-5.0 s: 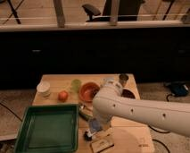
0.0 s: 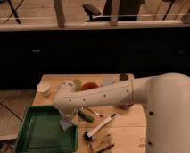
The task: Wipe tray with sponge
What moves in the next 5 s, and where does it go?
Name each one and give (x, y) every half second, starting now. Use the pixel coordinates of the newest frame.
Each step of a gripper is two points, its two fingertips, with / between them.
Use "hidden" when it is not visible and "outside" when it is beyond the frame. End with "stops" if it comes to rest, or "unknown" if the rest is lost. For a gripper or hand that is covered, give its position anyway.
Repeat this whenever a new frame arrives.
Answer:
blue sponge: (66, 124) (66, 123) (65, 123) (64, 123) (63, 122) (63, 122) (62, 122) (61, 122) (61, 122) (61, 121) (58, 121)
robot's right gripper: (69, 122)/(68, 121) (68, 122)/(67, 121) (66, 121)/(65, 120) (64, 121)/(63, 120) (63, 120)/(62, 119) (63, 120)/(61, 119) (62, 120)/(61, 119) (63, 119)/(62, 119) (62, 119)/(61, 119) (62, 118)/(61, 118) (59, 118)/(58, 117)

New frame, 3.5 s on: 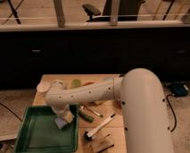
blue sponge: (61, 122) (61, 122) (61, 121) (58, 121) (60, 123) (62, 125) (63, 124) (58, 124) (58, 130) (64, 127) (61, 121)
robot's right gripper: (63, 119)/(62, 119) (62, 119)/(61, 119) (62, 118)/(61, 118) (59, 118)/(58, 117) (52, 127)/(51, 126) (60, 128)/(59, 127) (63, 121)/(62, 120) (54, 122)/(52, 122) (56, 129)/(55, 129) (64, 126)/(63, 126) (60, 119)/(58, 119)

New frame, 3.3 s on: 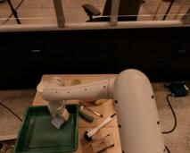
blue sponge: (58, 121) (58, 127) (61, 129) (63, 124) (57, 123) (57, 127) (64, 126) (61, 123) (60, 125) (63, 129) (65, 127)
robot's right gripper: (57, 120)/(56, 119) (53, 127)/(52, 127) (63, 129)/(62, 128) (63, 121)/(62, 121) (53, 120)/(52, 120) (55, 129)/(53, 129) (65, 125)/(64, 125) (60, 121)/(59, 121) (55, 127)/(54, 128) (64, 128)/(62, 128) (64, 126)/(63, 126)

